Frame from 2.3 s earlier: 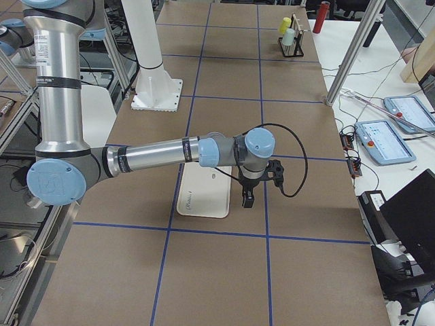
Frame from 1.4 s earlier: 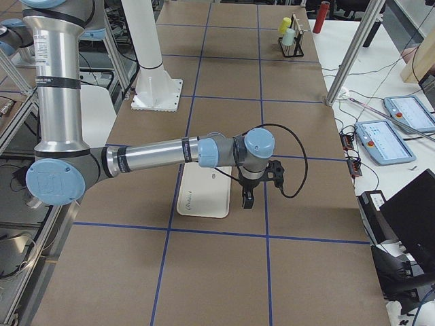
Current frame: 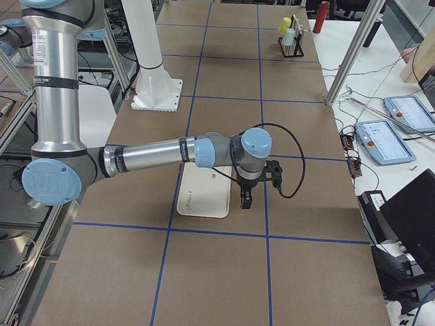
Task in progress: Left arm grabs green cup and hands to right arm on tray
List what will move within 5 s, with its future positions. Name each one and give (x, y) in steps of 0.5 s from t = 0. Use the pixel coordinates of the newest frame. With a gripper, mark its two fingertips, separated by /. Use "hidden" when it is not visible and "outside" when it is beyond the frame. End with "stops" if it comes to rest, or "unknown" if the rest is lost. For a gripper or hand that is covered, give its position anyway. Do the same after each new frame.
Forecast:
pale green cup: (288, 37) (288, 37) (288, 37) (288, 37) (288, 37) (288, 37) (288, 37) (288, 37) (290, 35) (288, 27) (285, 17)
robot's left gripper: (244, 1)/(243, 5) (257, 8)/(258, 13) (271, 20)/(273, 26) (281, 27)/(282, 34) (283, 30)/(285, 38) (286, 32)/(287, 40) (286, 32)/(288, 40) (287, 33)/(288, 40) (288, 33)/(289, 39) (288, 23)/(289, 28) (283, 12)/(285, 18)
robot's right gripper: (242, 184)/(243, 206) (241, 182)/(244, 203) (242, 180)/(244, 202) (241, 180)/(244, 201) (241, 179)/(244, 200) (242, 178)/(245, 200) (242, 178)/(246, 199) (242, 178)/(246, 199) (242, 178)/(246, 199) (243, 177)/(246, 198) (245, 175)/(249, 196)

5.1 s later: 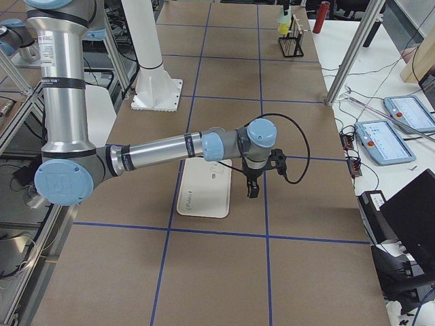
pale green cup: (284, 16) (266, 25) (251, 32) (242, 35) (239, 29) (235, 26) (232, 24) (229, 24) (227, 25) (225, 27) (224, 29)
robot's left gripper: (282, 11)/(284, 17) (267, 21)/(271, 24) (245, 34)/(251, 34) (239, 35)/(247, 32) (236, 30)/(246, 24) (227, 25)/(239, 18) (225, 26)/(236, 19) (224, 26)/(235, 18) (221, 28)/(233, 20) (220, 29)/(232, 22) (216, 30)/(232, 21)
robot's right gripper: (246, 174)/(250, 195) (255, 161)/(260, 181) (256, 123)/(258, 143) (248, 86)/(247, 105) (242, 56)/(240, 76) (235, 39)/(232, 59) (233, 34)/(229, 53) (228, 31)/(225, 49) (224, 30)/(221, 45) (222, 32)/(221, 39) (221, 37)/(221, 38)

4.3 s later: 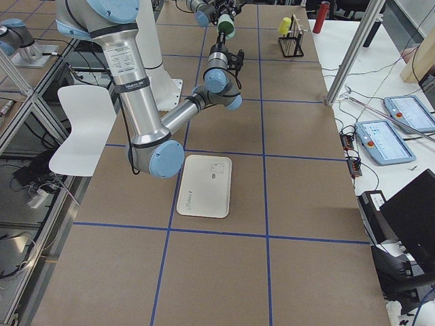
pale green cup: (226, 26) (225, 28) (223, 31) (226, 49) (231, 85) (232, 119) (221, 143) (210, 168) (206, 179) stops
robot's left gripper: (220, 28)/(232, 21) (218, 30)/(230, 23) (215, 30)/(232, 20) (220, 32)/(236, 22) (229, 35)/(244, 26) (237, 39)/(250, 31) (239, 43)/(252, 35) stops
robot's right gripper: (223, 31)/(221, 41) (221, 35)/(221, 37) (222, 37)/(221, 38) (226, 54)/(226, 55) (230, 94)/(230, 95) (231, 133)/(231, 134) (221, 166)/(221, 166) (209, 179)/(209, 180) (207, 183)/(206, 183) (205, 186)/(205, 186) (205, 178)/(204, 189)

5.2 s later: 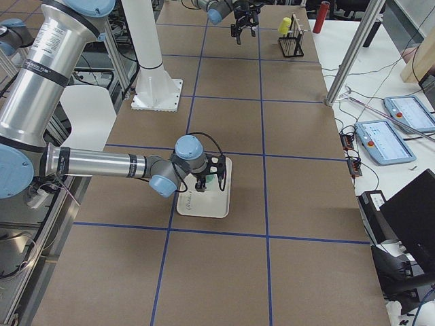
robot's left gripper: (240, 45)/(253, 38) (244, 48)/(256, 42) (254, 31)/(262, 30) (259, 11)/(260, 17) outside/(247, 5) outside/(240, 2) outside stops
robot's right gripper: (207, 171)/(205, 187) (217, 161)/(215, 181) (238, 163)/(238, 184) (247, 167)/(249, 189) (244, 174)/(247, 196) (243, 177)/(246, 200) (241, 180)/(244, 202) (238, 184)/(240, 207) stops

